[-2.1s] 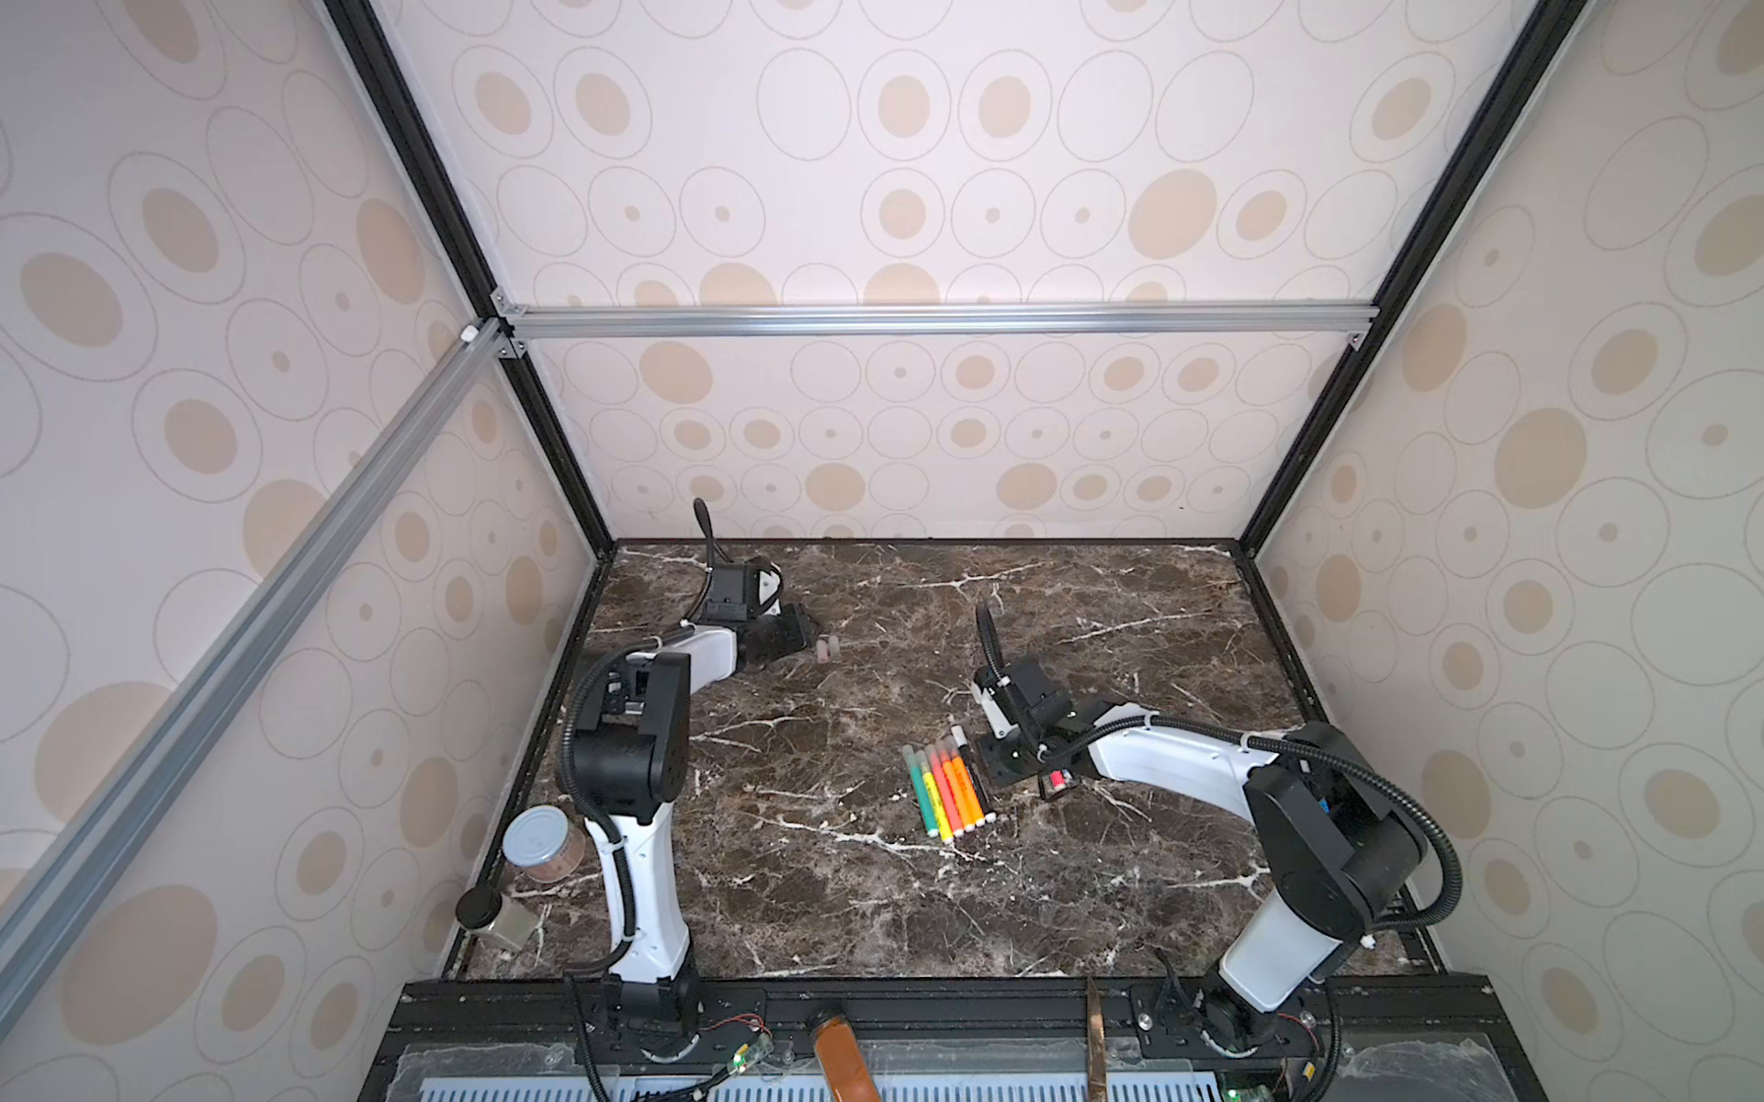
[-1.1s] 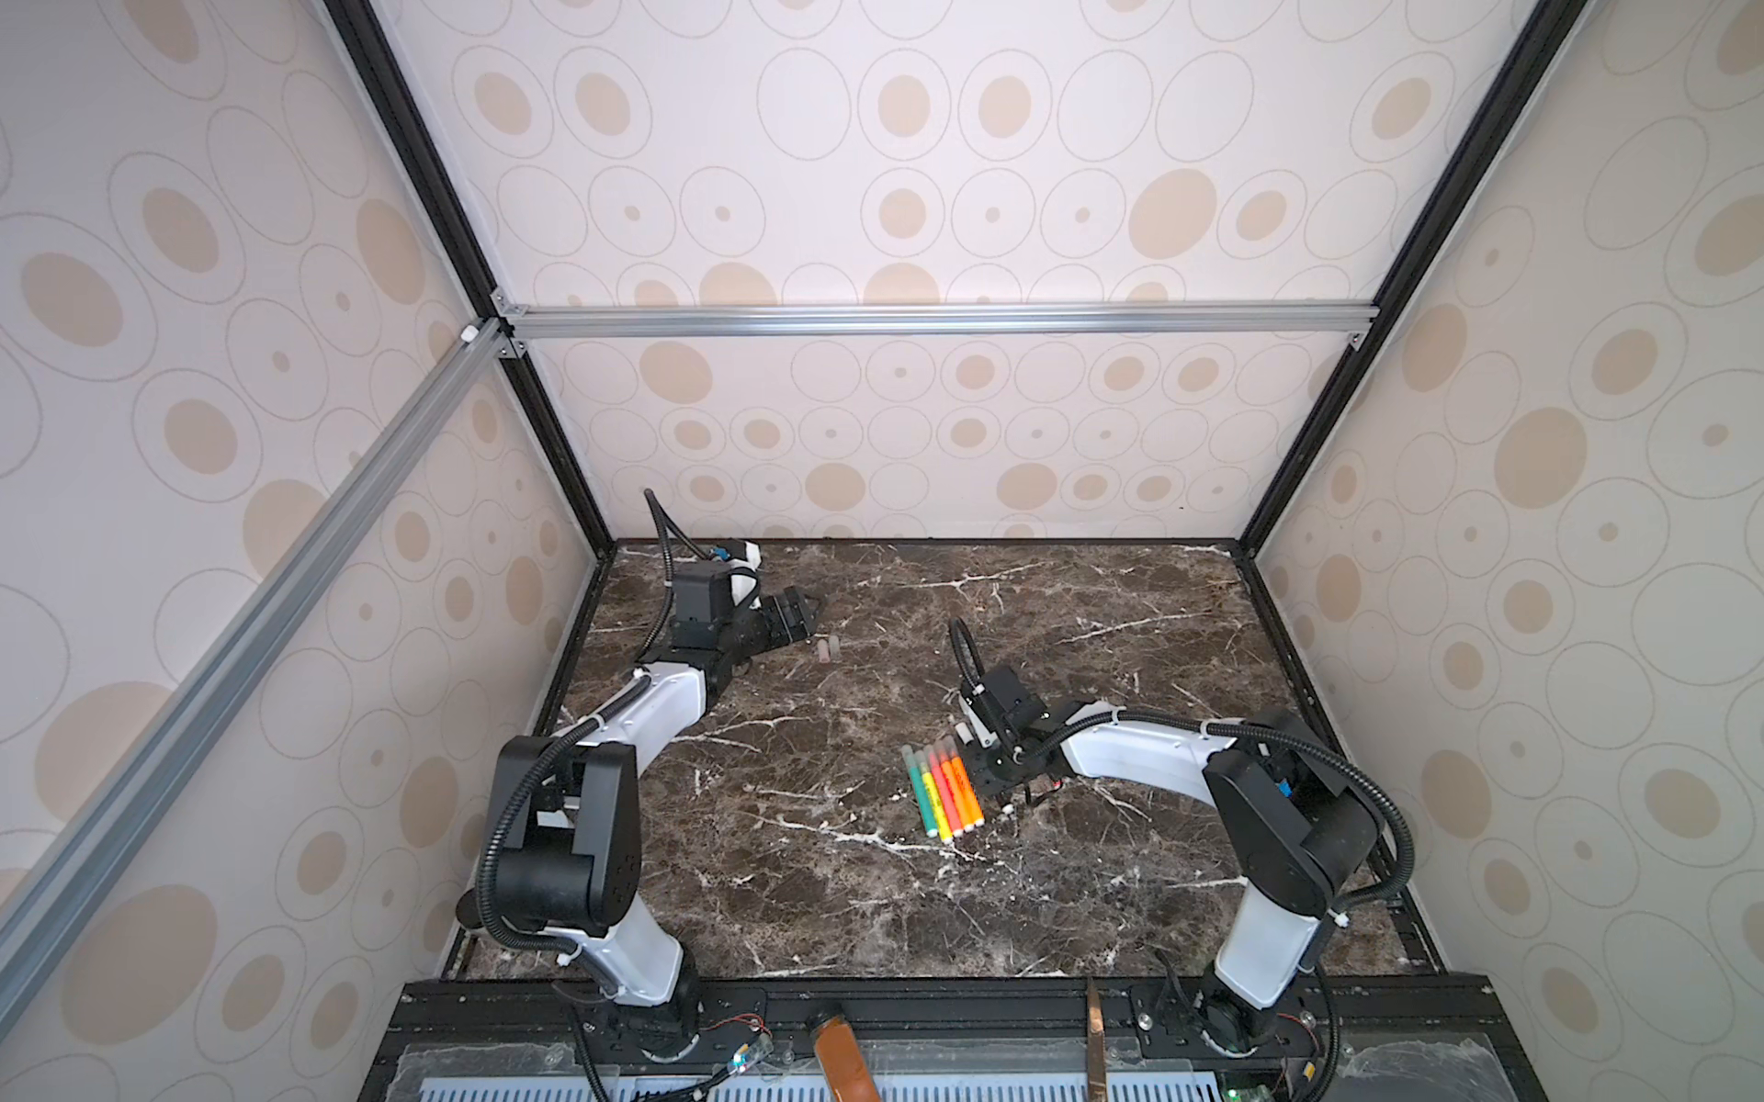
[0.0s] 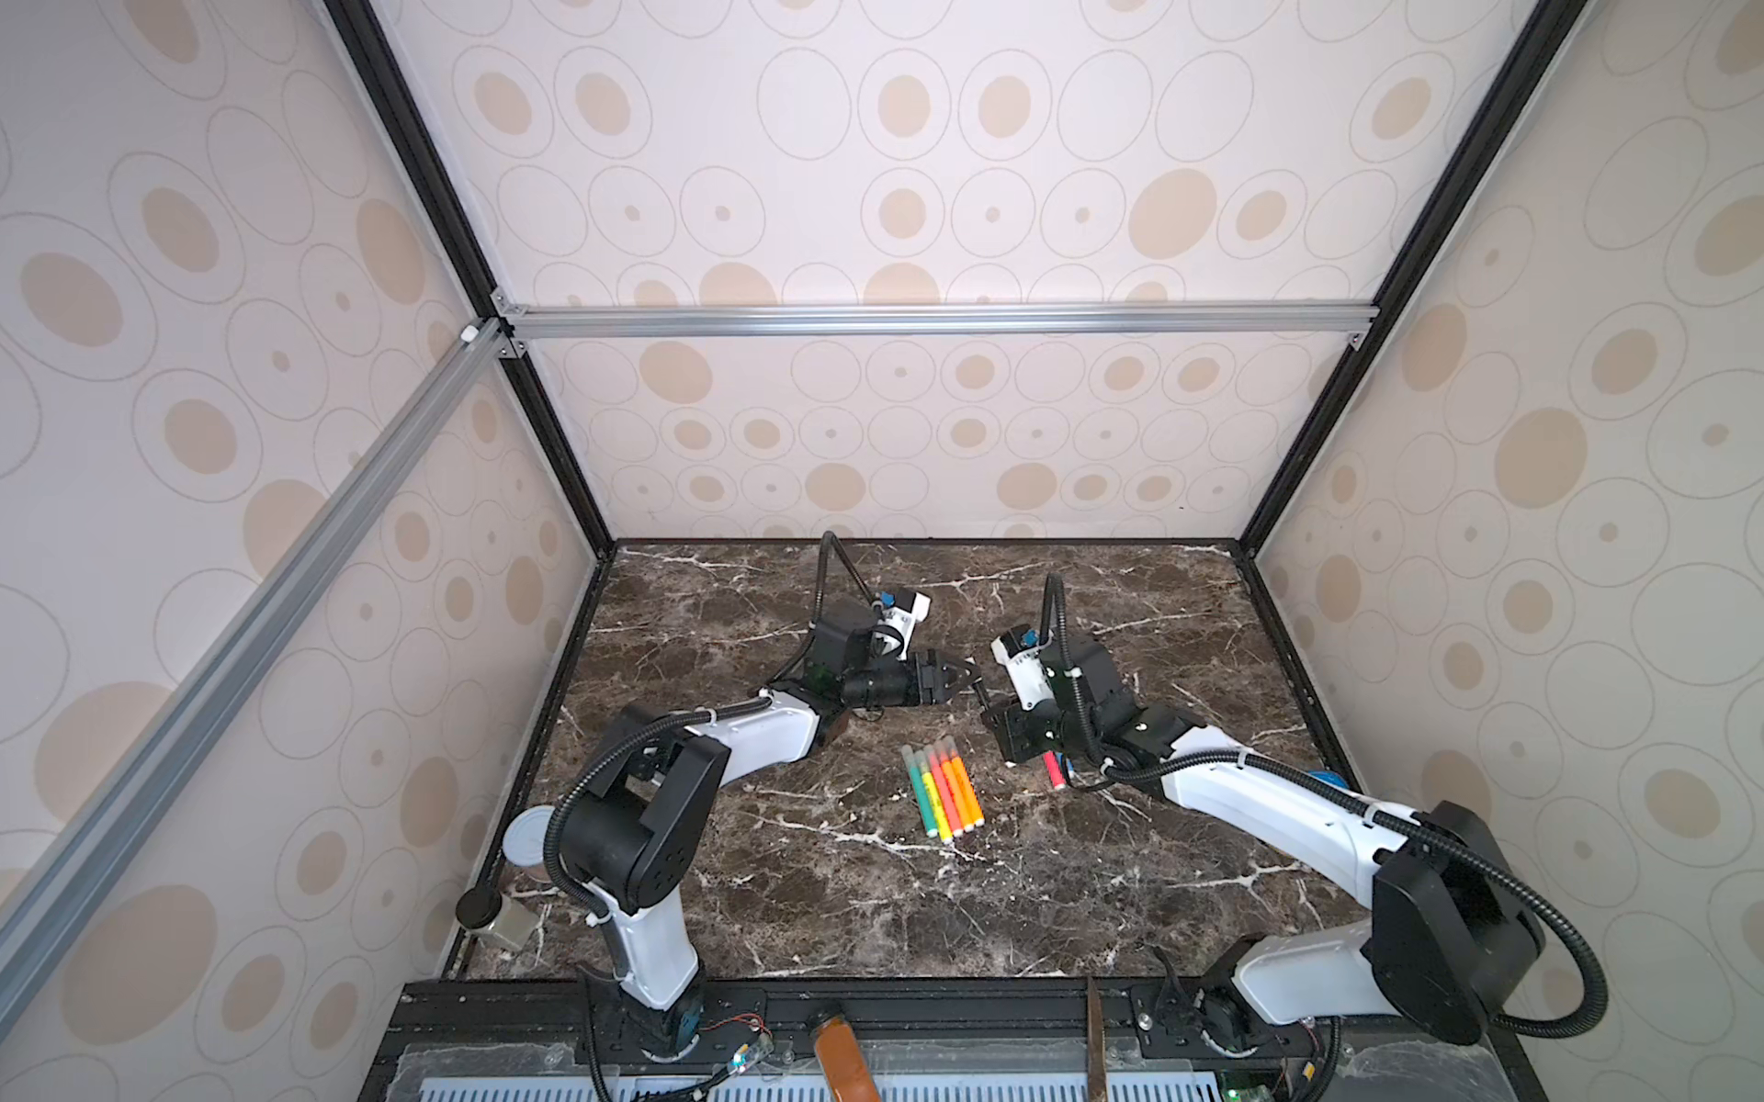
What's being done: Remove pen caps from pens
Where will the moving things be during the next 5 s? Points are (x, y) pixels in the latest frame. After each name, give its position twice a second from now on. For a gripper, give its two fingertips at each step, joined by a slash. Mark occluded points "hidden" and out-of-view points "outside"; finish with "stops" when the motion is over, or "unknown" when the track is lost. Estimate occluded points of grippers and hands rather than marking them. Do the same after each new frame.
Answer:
black pen: (987, 716) (987, 716) (987, 715) (985, 712) (985, 711) (986, 713) (993, 714) (996, 715) (1003, 712) (1007, 733) (1006, 768)
whitish pen cap: (973, 669) (972, 667) (973, 667) (974, 665) (976, 664) (978, 664) (982, 664) (986, 667) (993, 663) (976, 624) (918, 576)
robot's left gripper: (959, 676)/(980, 674) (979, 660)/(990, 659) (990, 664)/(996, 663) (991, 663)/(997, 663) (993, 663)/(998, 662) (988, 664)/(1001, 663) (995, 661)/(1002, 660) (995, 662)/(1001, 662) (999, 654)/(1004, 654) (1002, 645)/(1007, 644) (874, 523)/(880, 521)
robot's right gripper: (985, 717)/(992, 714) (981, 712)/(988, 710) (983, 711)/(989, 709) (971, 720)/(991, 713) (970, 714)/(980, 710) (971, 713)/(979, 710) (977, 714)/(985, 711) (978, 717)/(986, 715) (982, 719)/(988, 716) (991, 716)/(999, 713) (990, 805)/(997, 801)

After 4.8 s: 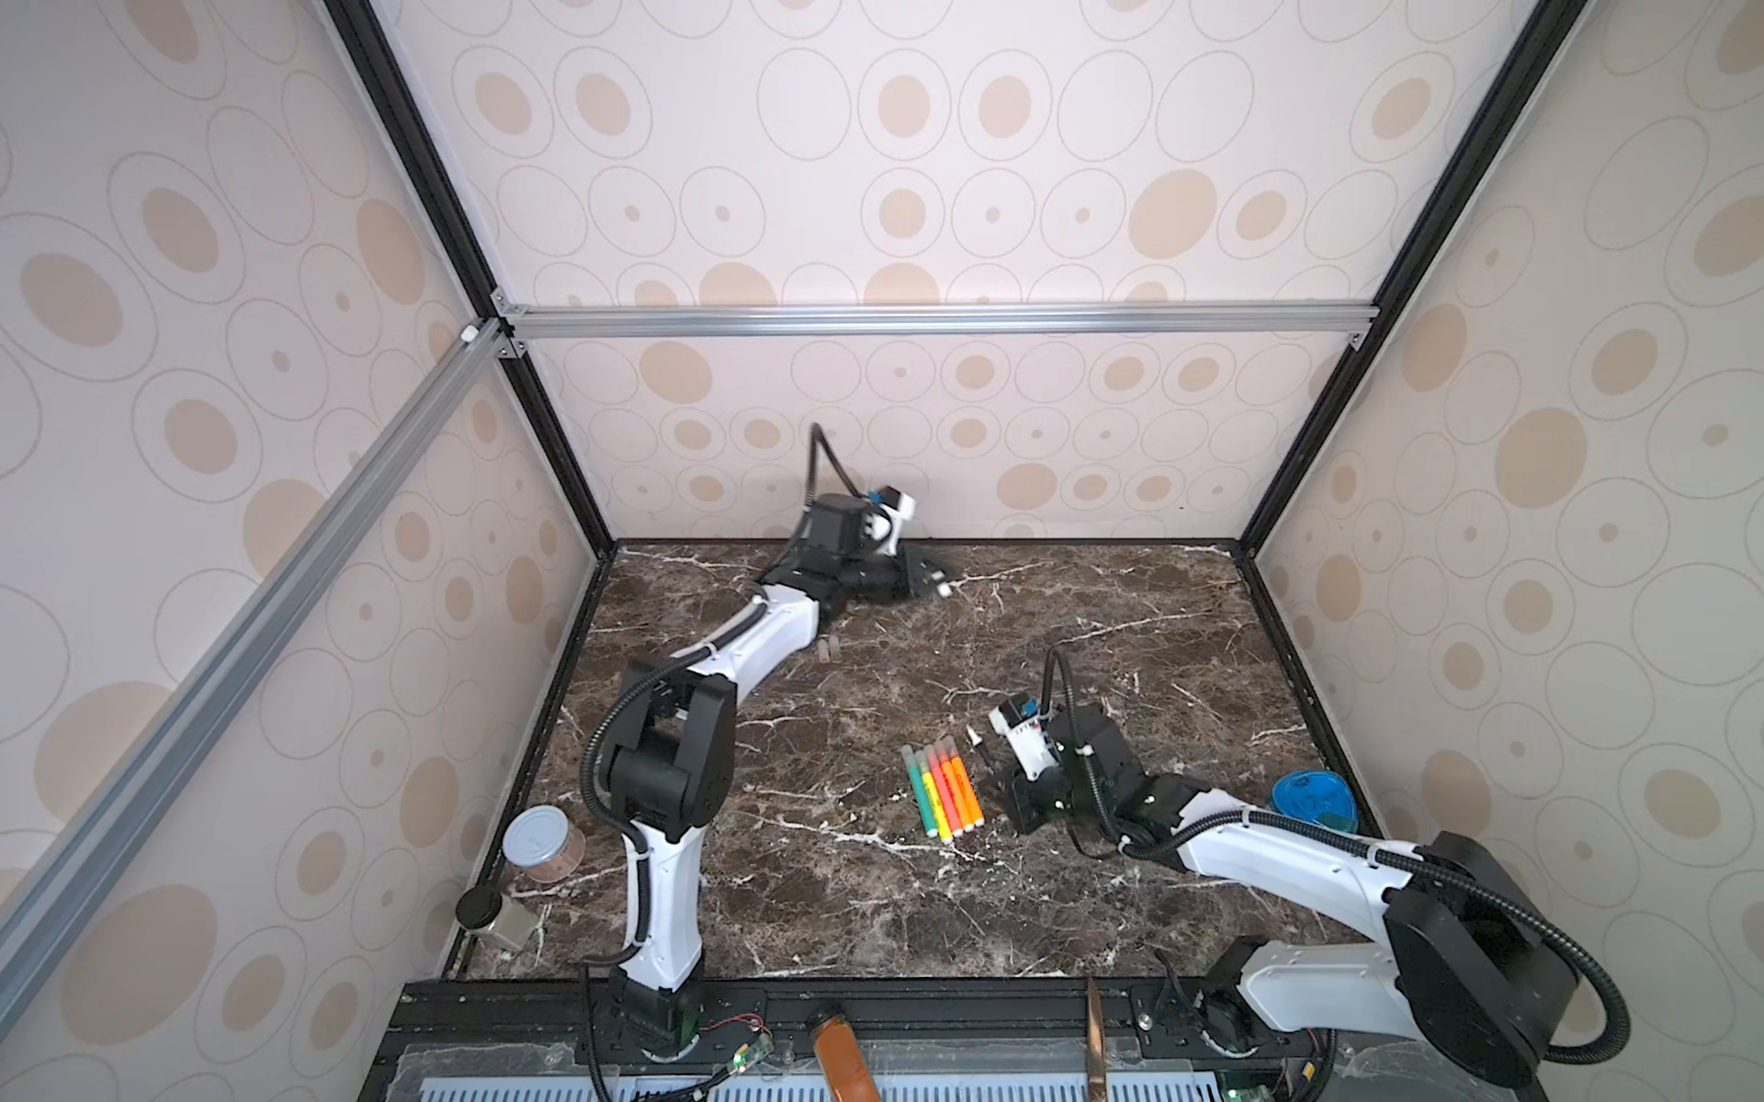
black pen: (1001, 774) (1014, 758) (1019, 757) (1024, 767) stops
whitish pen cap: (943, 584) (882, 565) (820, 601) (797, 632) (788, 645) (788, 647) (790, 652) (795, 656) (800, 660) stops
robot's left gripper: (948, 575)/(954, 573) (881, 550)/(888, 548) (800, 599)/(808, 597) (784, 625)/(792, 623) (785, 635)/(792, 633) (785, 638)/(792, 636) (785, 648)/(793, 646) (790, 664)/(798, 661) (795, 653)/(803, 650) (797, 652)/(810, 647) (796, 641)/(812, 635)
robot's right gripper: (983, 781)/(990, 777) (1000, 770)/(1007, 767) (1007, 758)/(1015, 756) (1016, 772)/(1025, 770) (1018, 773)/(1031, 770) (1020, 747)/(1027, 745) (1020, 749)/(1033, 746) (1017, 746)/(1040, 740) (998, 735)/(1023, 728) (986, 759)/(1011, 751) (976, 772)/(1000, 763)

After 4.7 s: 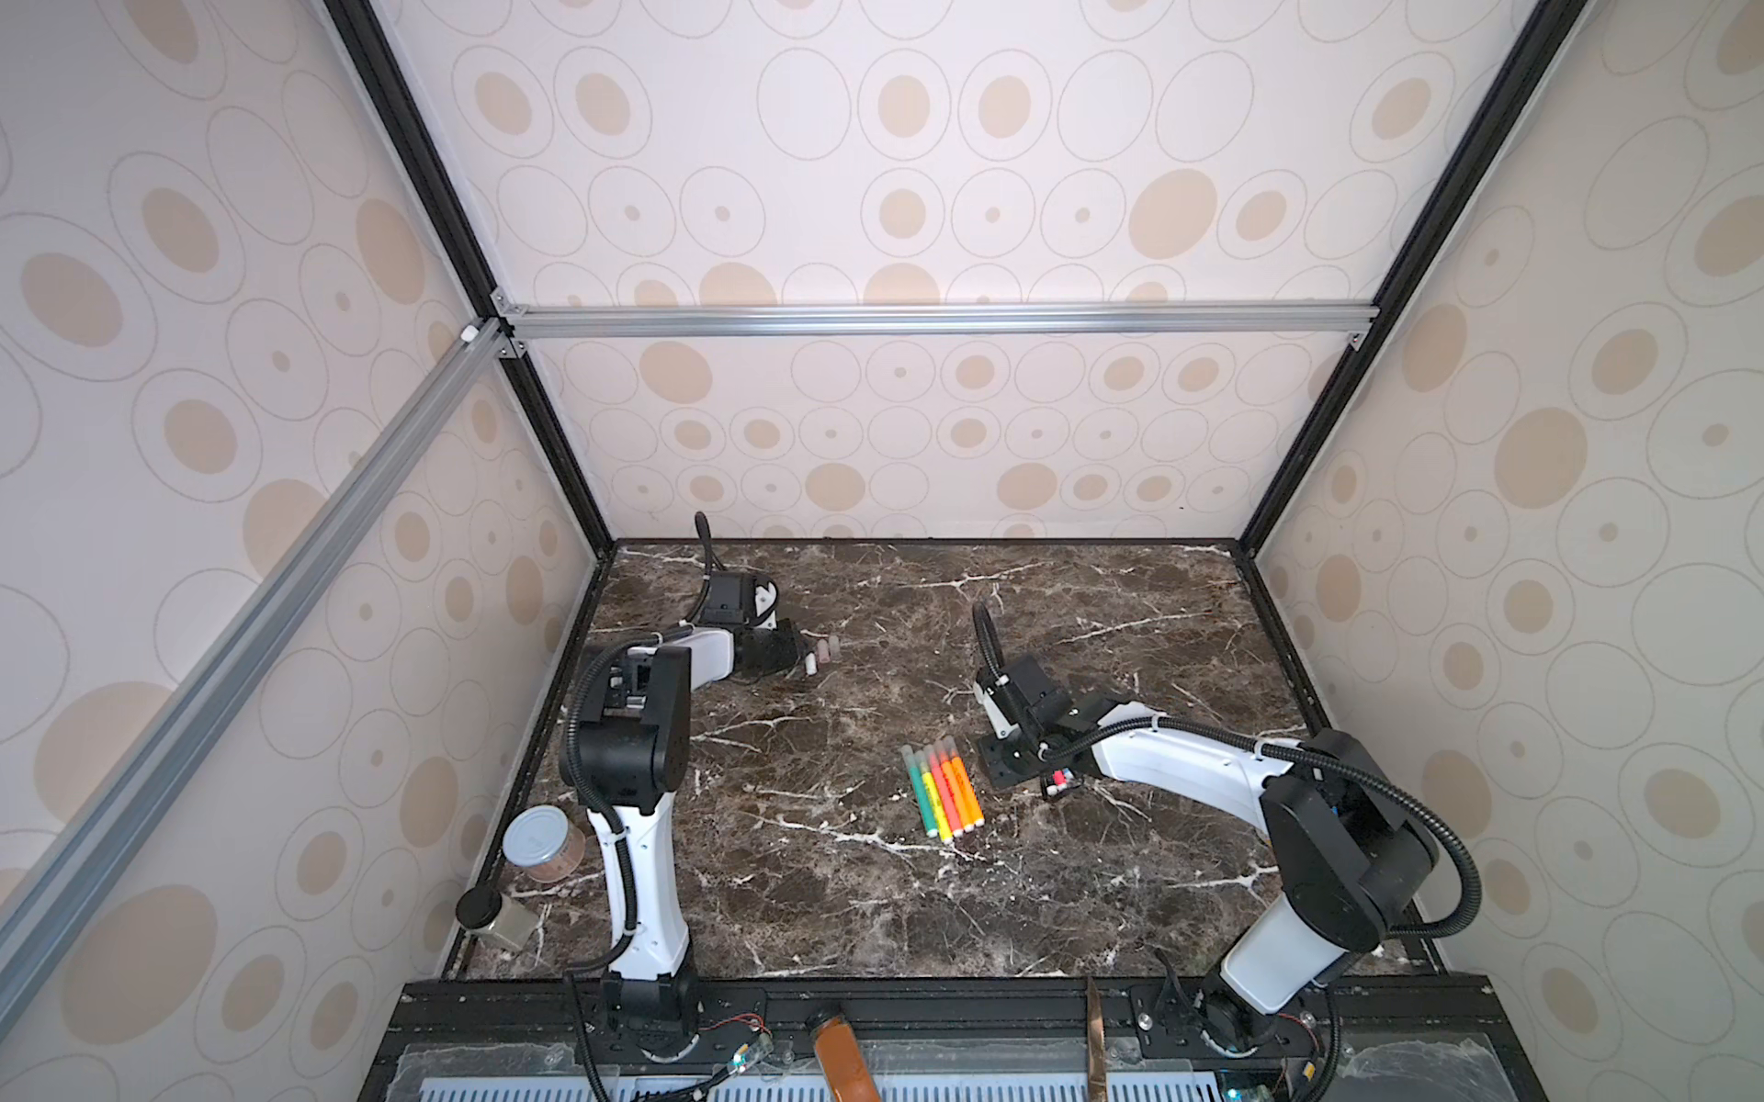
light orange pen: (967, 788) (967, 788) (959, 791) (960, 791) (964, 790) (978, 779) (995, 746) (986, 723) stops
translucent pale orange cap: (948, 747) (948, 747) (948, 749) (948, 749) (948, 749) (956, 739) (976, 700) (973, 673) stops
robot's left gripper: (799, 652)/(812, 647) (790, 600)/(813, 592) (766, 595)/(818, 579) (764, 596)/(815, 580) (765, 599)/(815, 583) (787, 612)/(829, 601) (901, 670)/(929, 669) (954, 679)/(974, 679) (976, 671)/(985, 670) stops
robot's right gripper: (981, 766)/(1006, 757) (972, 778)/(996, 768) (964, 789)/(988, 778) (959, 784)/(984, 775) (953, 794)/(977, 785) (969, 790)/(975, 788) (993, 727)/(1000, 726) (982, 721)/(989, 719) stops

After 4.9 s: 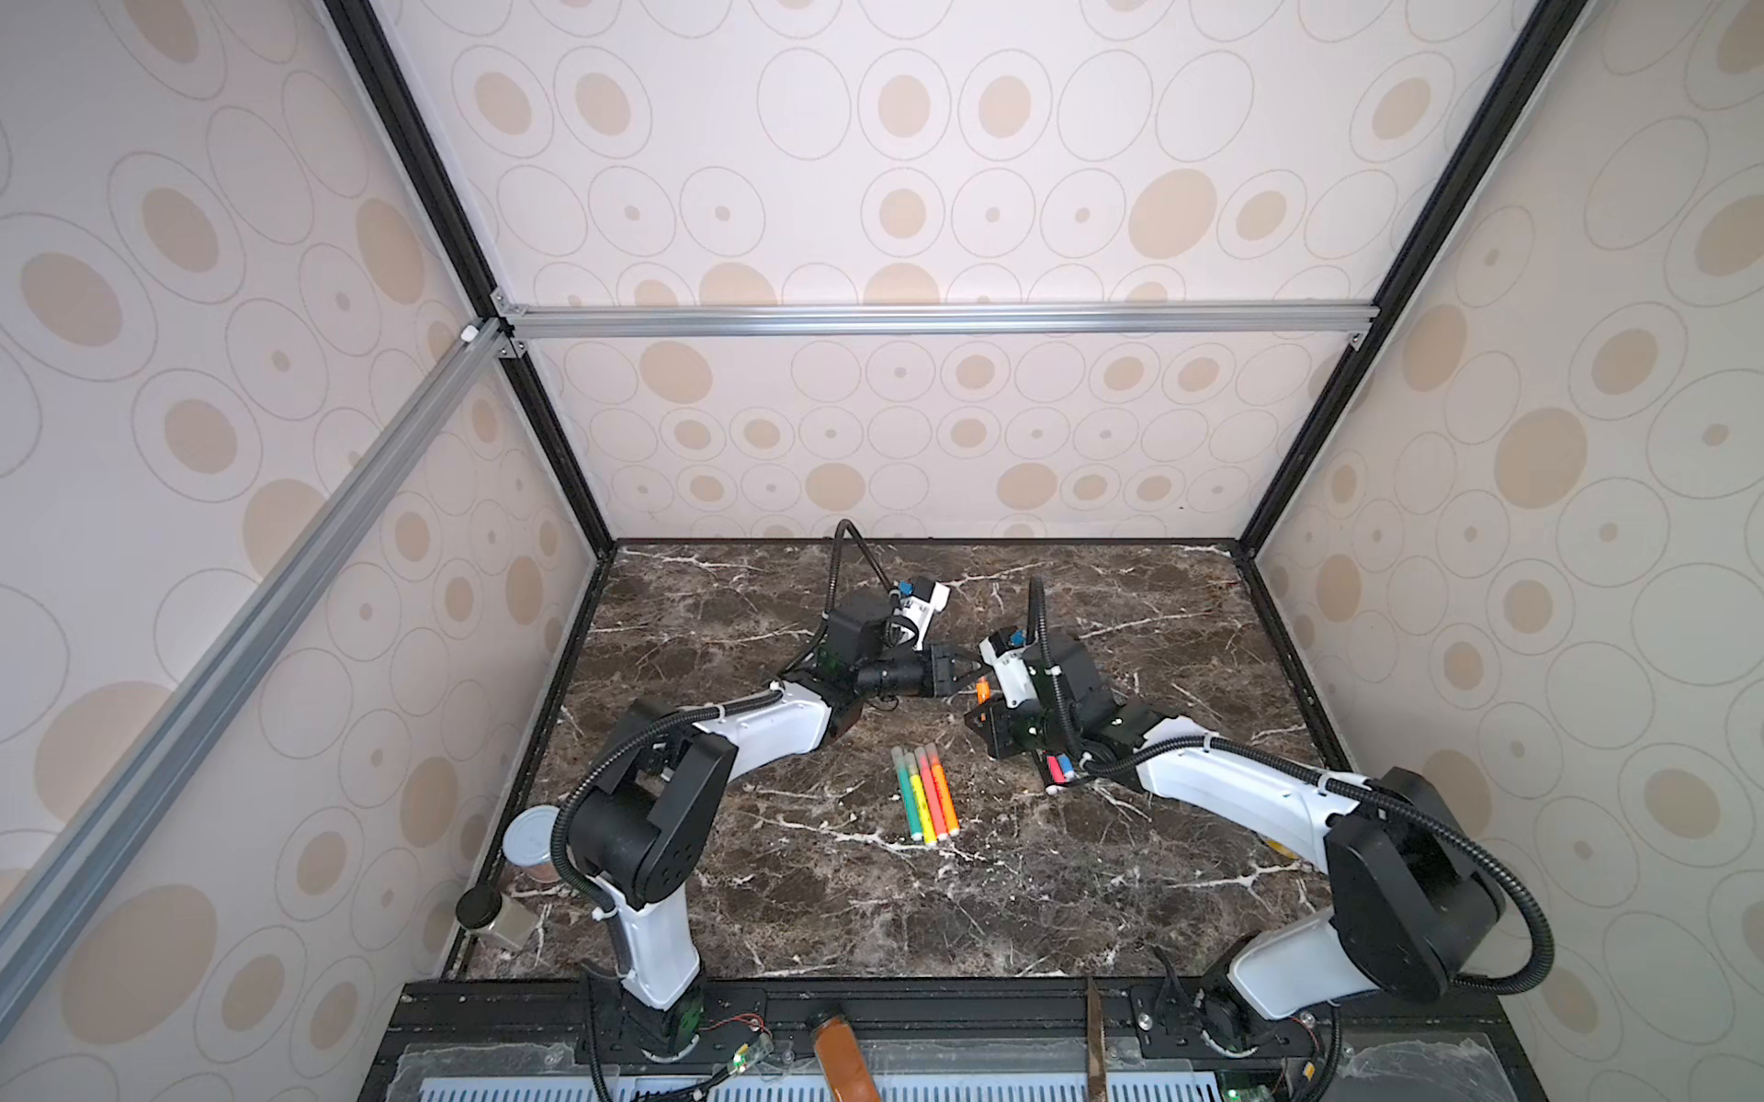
light orange pen: (984, 714) (996, 709) (1003, 725) (998, 785) (1007, 762) (1020, 766) (1027, 773) stops
translucent pale orange cap: (981, 667) (991, 659) (954, 593) (860, 477) (802, 582) (769, 630) (763, 638) (763, 645) (774, 668) (784, 677) (792, 670)
robot's left gripper: (987, 668)/(993, 667) (987, 658)/(993, 658) (990, 640)/(995, 638) (859, 473)/(867, 471) (815, 588)/(823, 586) (763, 622)/(771, 619) (762, 619)/(770, 617) (762, 629)/(770, 626) (766, 658)/(774, 655) (778, 681)/(785, 678) (790, 670)/(797, 667)
robot's right gripper: (970, 718)/(976, 716) (975, 718)/(983, 716) (986, 703)/(994, 701) (984, 794)/(992, 791) (999, 767)/(1008, 765) (1009, 770)/(1017, 767) (1014, 773)/(1029, 769) (1016, 759)/(1029, 755) (1019, 731)/(1032, 727) (994, 738)/(1010, 733) (980, 755)/(998, 749)

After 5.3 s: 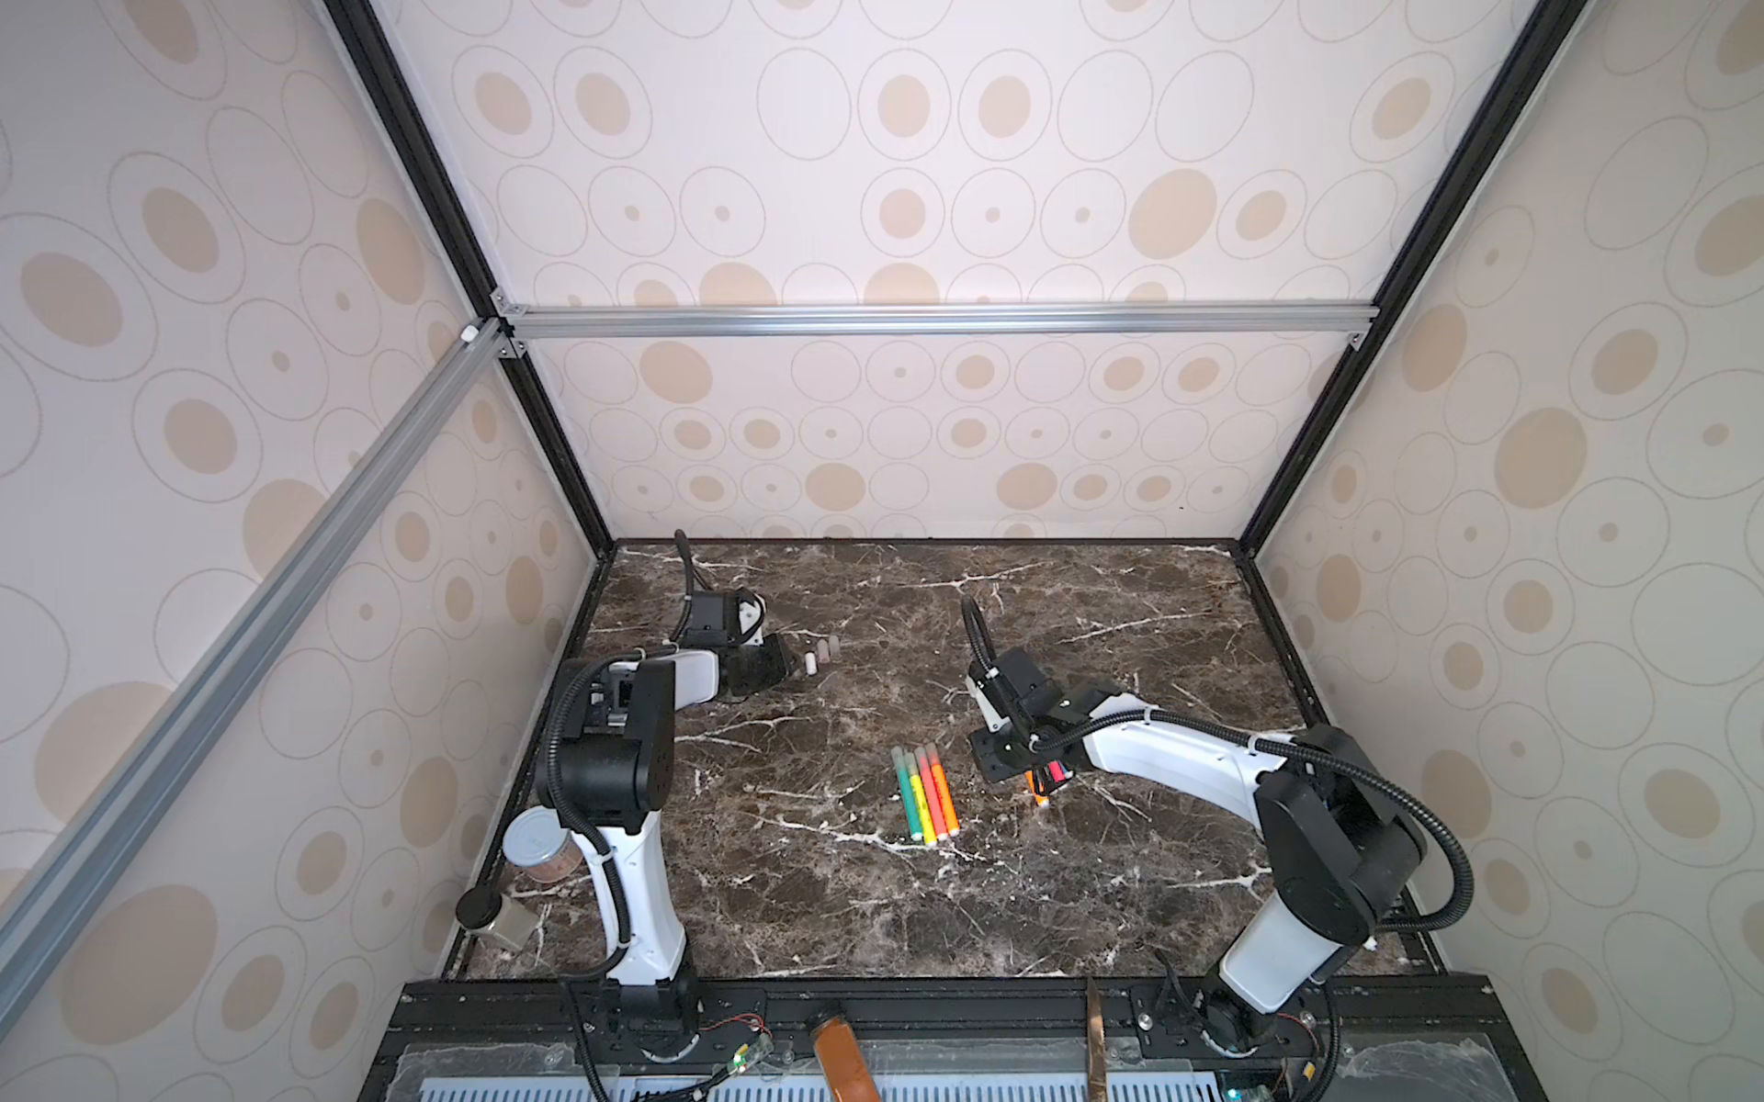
dark orange pen: (945, 793) (945, 793) (945, 793) (947, 793) (949, 793) (951, 793) (970, 788) (972, 745) (972, 726) stops
translucent orange cap: (932, 752) (932, 752) (932, 752) (932, 752) (932, 752) (932, 752) (948, 747) (954, 699) (955, 679) stops
robot's left gripper: (794, 665)/(801, 662) (797, 667)/(810, 662) (793, 660)/(808, 653) (764, 619)/(796, 609) (747, 633)/(802, 614) (755, 629)/(804, 611) (807, 644)/(843, 635) (902, 682)/(927, 679) (947, 667)/(966, 666) (962, 672)/(973, 671) (968, 668)/(980, 667)
robot's right gripper: (977, 760)/(997, 753) (972, 764)/(992, 757) (967, 769)/(988, 761) (949, 777)/(972, 768) (941, 791)/(967, 781) (942, 794)/(962, 786) (964, 784)/(970, 781) (972, 723)/(978, 721) stops

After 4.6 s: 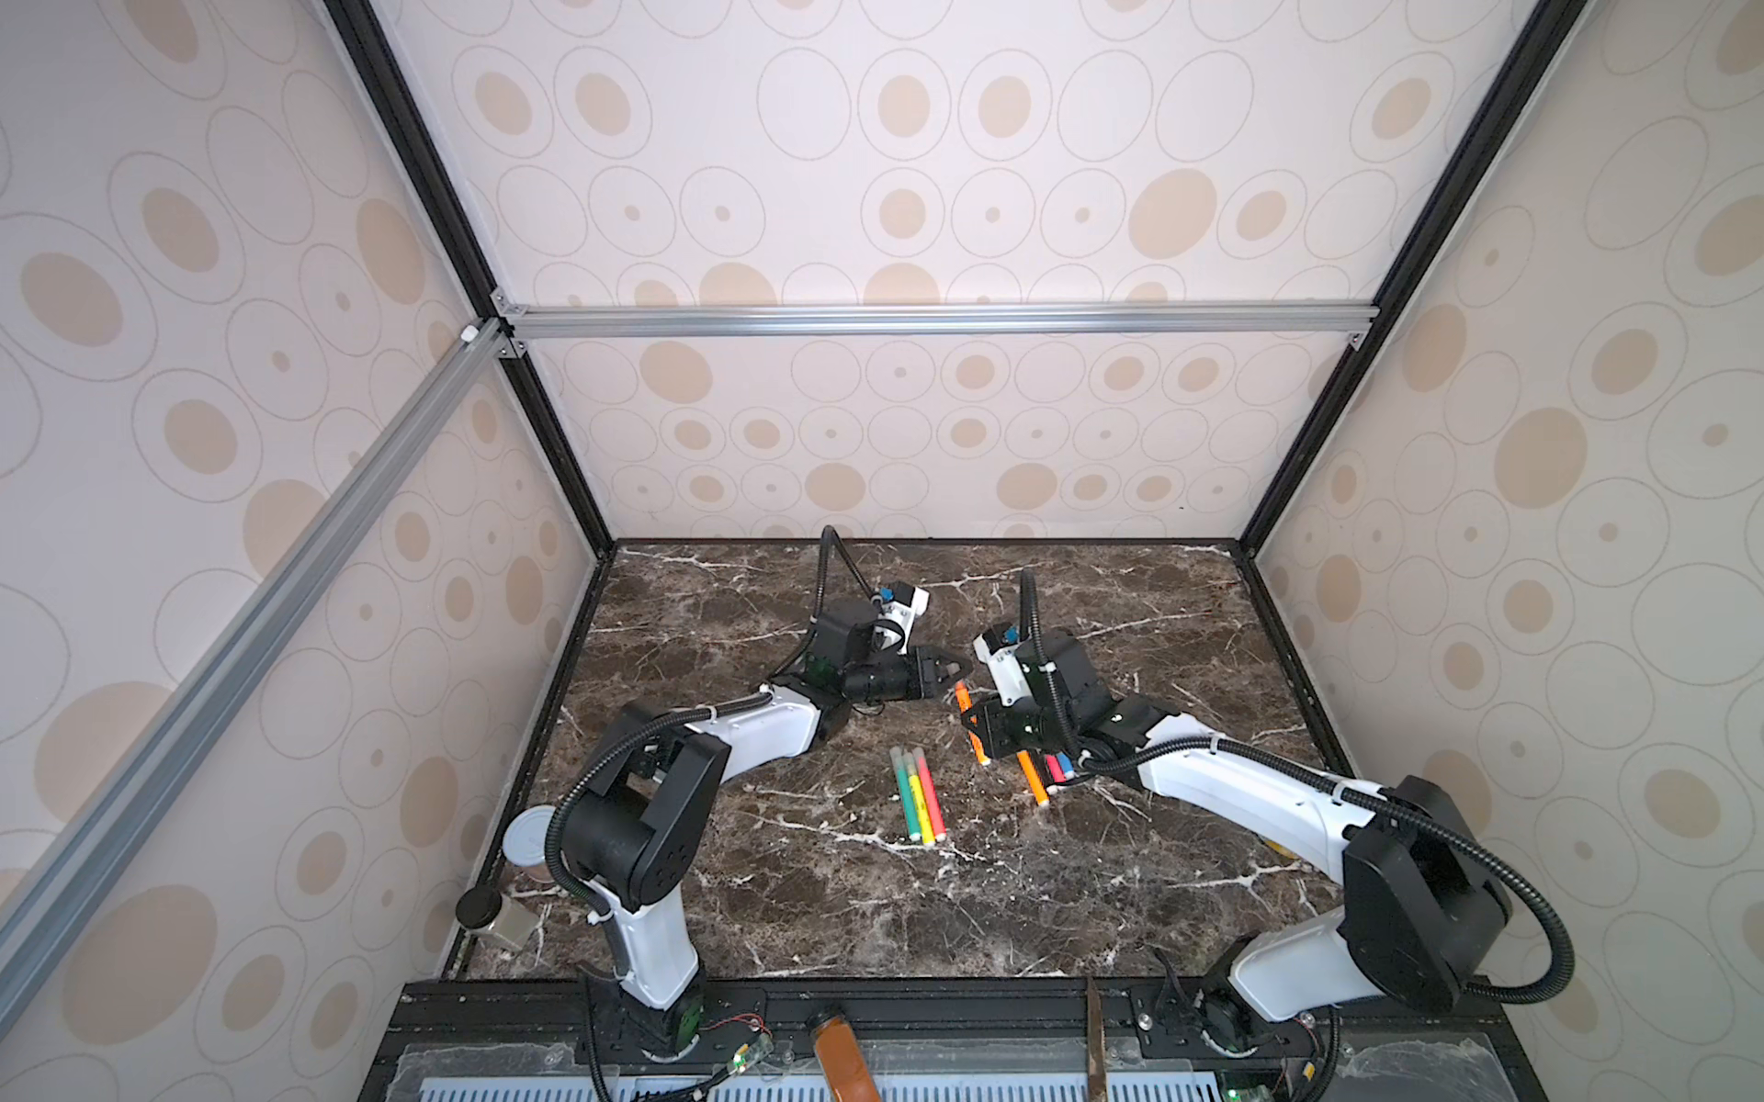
dark orange pen: (970, 722) (974, 718) (976, 716) (977, 716) (978, 714) (987, 710) (1000, 699) (999, 692) (996, 692) (992, 754) (997, 794)
translucent orange cap: (956, 675) (963, 671) (967, 669) (969, 669) (973, 669) (982, 664) (994, 650) (993, 642) (988, 640) (950, 592) (897, 550)
robot's left gripper: (965, 669)/(973, 669) (967, 669)/(980, 667) (972, 665)/(981, 665) (975, 669)/(983, 668) (980, 669)/(985, 669) (981, 666)/(987, 666) (997, 644)/(1003, 643) (992, 634)/(999, 632) (985, 636)/(991, 634) (974, 639)/(981, 637) (859, 505)/(866, 503)
robot's right gripper: (966, 717)/(972, 715) (971, 715)/(977, 713) (973, 712)/(979, 711) (974, 711)/(980, 709) (964, 713)/(982, 708) (965, 712)/(973, 710) (985, 700)/(992, 699) (983, 691)/(991, 691) (979, 696)/(987, 695) (973, 700)/(981, 698) (994, 838)/(1001, 835)

